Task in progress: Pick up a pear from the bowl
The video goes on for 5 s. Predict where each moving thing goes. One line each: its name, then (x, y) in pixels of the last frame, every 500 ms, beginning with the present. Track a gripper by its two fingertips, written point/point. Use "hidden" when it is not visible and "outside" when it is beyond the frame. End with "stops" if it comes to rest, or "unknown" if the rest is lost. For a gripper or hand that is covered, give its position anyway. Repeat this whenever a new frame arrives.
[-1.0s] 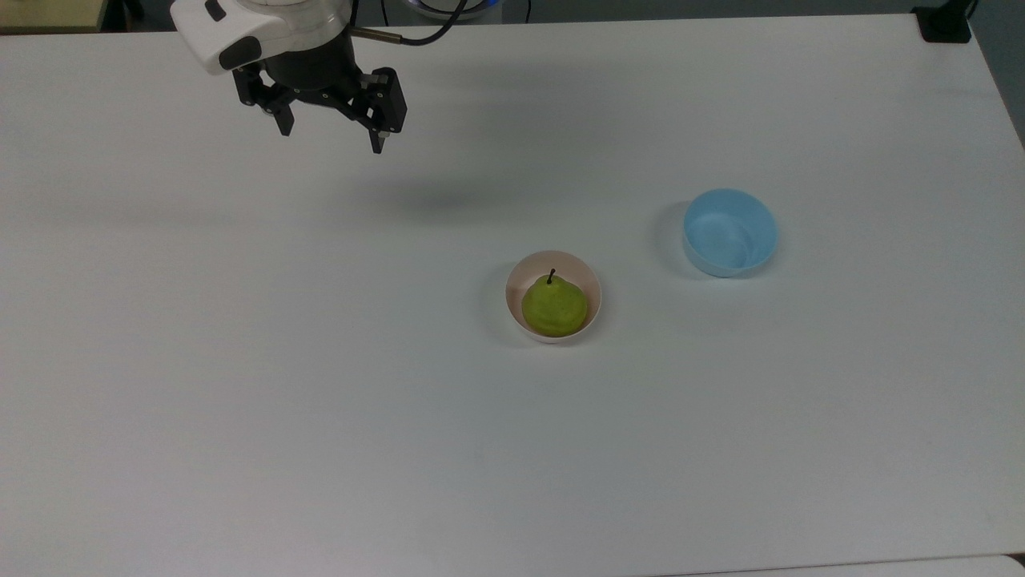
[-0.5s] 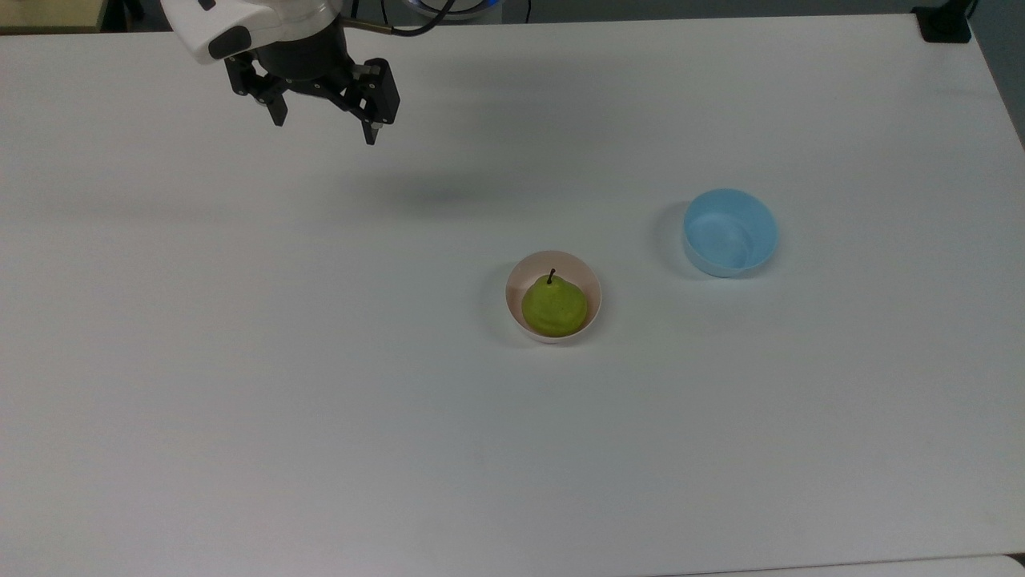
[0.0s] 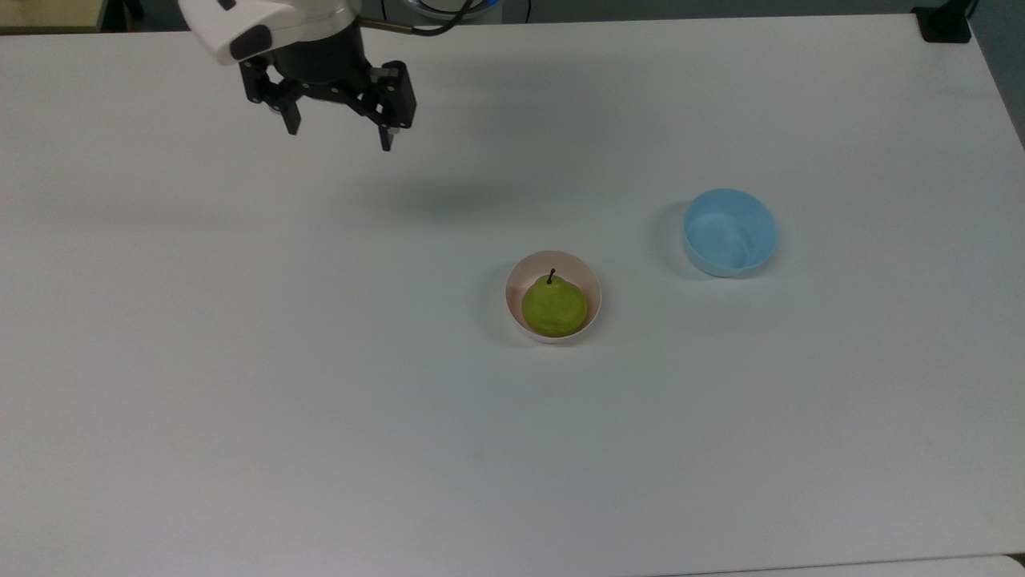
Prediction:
green pear: (554, 306) (554, 306) (554, 306) (554, 306) (554, 308) (554, 308) (551, 301) (472, 241) (404, 215) (390, 234) (385, 238)
gripper: (300, 128)/(384, 143) (428, 178)/(511, 179) (504, 259)/(580, 256) (532, 301)/(593, 298) (527, 307)/(583, 304) (528, 308)/(582, 306) (524, 297)/(581, 297) (438, 224)/(501, 226) (350, 197)/(409, 198) (353, 233)/(406, 234) (347, 236)/(417, 237)

